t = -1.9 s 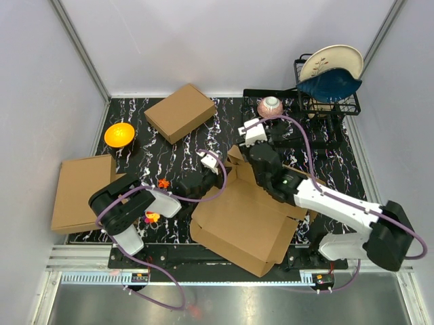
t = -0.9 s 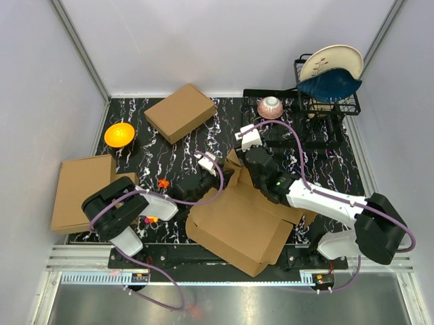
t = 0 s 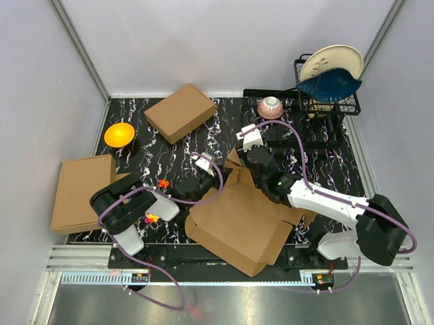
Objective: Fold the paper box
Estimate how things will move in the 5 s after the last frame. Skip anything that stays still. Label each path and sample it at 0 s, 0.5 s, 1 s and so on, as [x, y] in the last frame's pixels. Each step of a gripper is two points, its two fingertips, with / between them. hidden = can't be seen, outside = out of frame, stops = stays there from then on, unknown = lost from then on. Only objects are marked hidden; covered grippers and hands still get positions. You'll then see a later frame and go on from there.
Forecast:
left gripper: [230, 168]/[232, 171] [233, 169]/[235, 173] [233, 171]/[229, 181] [233, 169]/[227, 181] [234, 168]/[227, 181] [235, 168]/[227, 181] [236, 166]/[228, 180] [238, 163]/[229, 177] [238, 162]/[229, 176] [235, 170]/[227, 183] [233, 175]/[223, 186]

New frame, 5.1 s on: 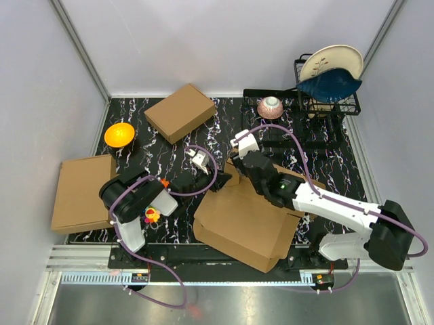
unfolded brown cardboard box: [252, 212] [252, 212] [252, 212] [253, 210] [253, 209] [252, 209] [249, 209] [247, 209] [247, 209] [246, 208] [242, 208]
right gripper: [235, 166]/[242, 162] [239, 174]/[247, 171] [242, 185]/[254, 186] [248, 175]/[258, 169] [247, 176]/[257, 170] [246, 177]/[257, 170] stops

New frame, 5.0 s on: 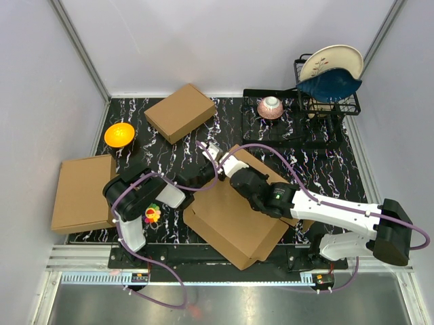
unfolded brown cardboard box: [242, 208] [242, 208] [242, 208] [242, 208] [240, 208] [237, 209] [249, 191] [239, 213] [237, 210] stops
left gripper: [229, 171]/[224, 179] [228, 172]/[224, 181] [228, 173]/[224, 182] [228, 171]/[224, 180] [227, 171]/[223, 180] [225, 162]/[221, 171] [222, 155]/[218, 163] [215, 170]/[210, 176] [209, 173]/[204, 179] stops
right gripper: [244, 178]/[254, 172] [244, 178]/[254, 172] [244, 179]/[254, 173] [242, 177]/[252, 170] [238, 171]/[246, 163] [225, 170]/[238, 185] [254, 167]/[267, 170] [273, 153]/[286, 157] [273, 175]/[284, 176] [269, 175]/[280, 177] [269, 175]/[281, 177]

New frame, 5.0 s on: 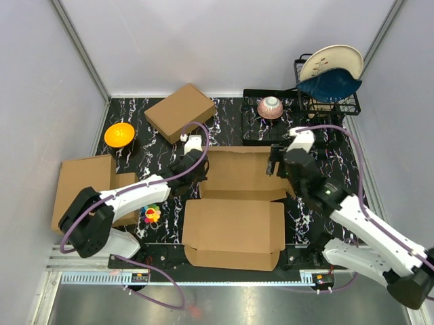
unfolded brown cardboard box: [237, 209] [233, 208] [232, 208] [231, 208] [232, 206] [235, 204] [237, 205] [237, 206] [237, 206] [239, 203] [243, 199]
left gripper: [207, 173]/[203, 179] [204, 174]/[199, 179] [203, 177]/[197, 183] [203, 180]/[197, 186] [206, 183]/[201, 188] [209, 184]/[203, 188] [211, 184]/[205, 189] [213, 182]/[208, 187] [214, 182]/[208, 187] [212, 183]/[206, 188] [210, 185]/[205, 189]
right gripper: [269, 175]/[281, 177] [280, 183]/[287, 185] [281, 181]/[288, 184] [280, 178]/[286, 183] [275, 173]/[281, 180] [268, 172]/[276, 180] [259, 176]/[270, 184] [277, 171]/[282, 182] [289, 178]/[293, 185] [272, 182]/[279, 187] [264, 175]/[272, 181]

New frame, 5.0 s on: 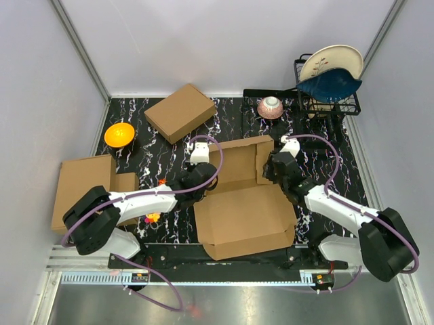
unfolded brown cardboard box: [243, 198] [244, 196] [246, 201] [240, 208] [237, 209] [236, 209] [235, 209] [231, 209] [231, 206] [233, 202] [235, 198]
left gripper: [210, 185]/[205, 190] [209, 185]/[203, 190] [210, 184]/[205, 189] [212, 180]/[206, 186] [214, 177]/[209, 183] [214, 176]/[208, 182] [211, 177]/[205, 183] [207, 178]/[201, 183] stops
right gripper: [264, 175]/[272, 180] [262, 173]/[271, 177] [258, 169]/[267, 173] [259, 173]/[270, 176] [262, 177]/[277, 180] [273, 178]/[282, 184] [278, 180]/[283, 187] [276, 185]/[282, 188] [271, 183]/[278, 187] [264, 179]/[273, 183] [258, 176]/[268, 181]

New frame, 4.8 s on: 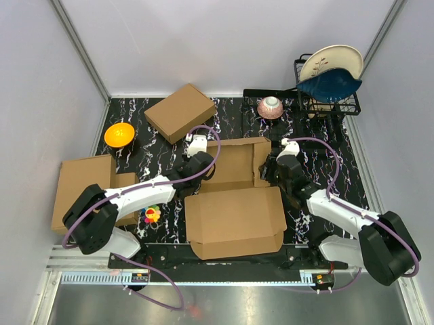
unfolded brown cardboard box: [235, 199] [236, 196] [237, 193] [238, 192] [231, 205] [228, 207] [229, 204] [231, 201] [233, 198] [234, 196] [236, 193]
right gripper: [260, 176]/[270, 181] [257, 174]/[268, 178] [257, 170]/[268, 174] [257, 167]/[268, 172] [254, 172]/[267, 175] [258, 173]/[271, 174] [263, 173]/[275, 175] [269, 174]/[279, 177] [274, 174]/[282, 179] [269, 171]/[278, 175] [264, 168]/[273, 172]

